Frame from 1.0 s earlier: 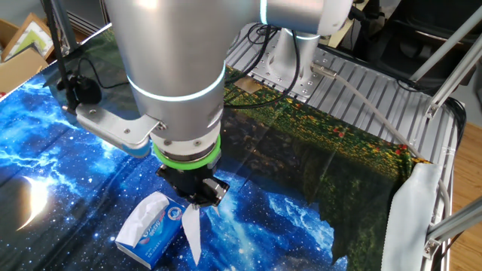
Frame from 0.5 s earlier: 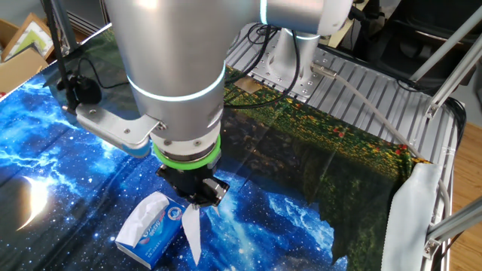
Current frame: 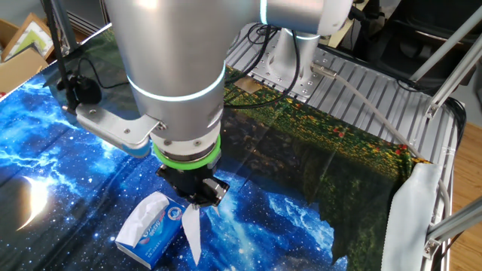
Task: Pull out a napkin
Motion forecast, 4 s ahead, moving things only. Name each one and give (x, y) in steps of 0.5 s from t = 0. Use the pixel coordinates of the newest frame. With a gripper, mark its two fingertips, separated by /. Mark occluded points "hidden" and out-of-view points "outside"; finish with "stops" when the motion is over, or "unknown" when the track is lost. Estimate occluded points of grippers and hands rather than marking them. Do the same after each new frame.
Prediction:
white paper napkin: (193, 230) (233, 221) (250, 229) (267, 233) (273, 229) stops
black robot gripper: (193, 204)/(197, 207) (241, 197)/(246, 201) (255, 203)/(264, 212) (261, 201)/(281, 224) (252, 198)/(287, 227) (252, 200)/(282, 227) (249, 206)/(277, 233) (248, 205)/(274, 234) (247, 207)/(273, 236)

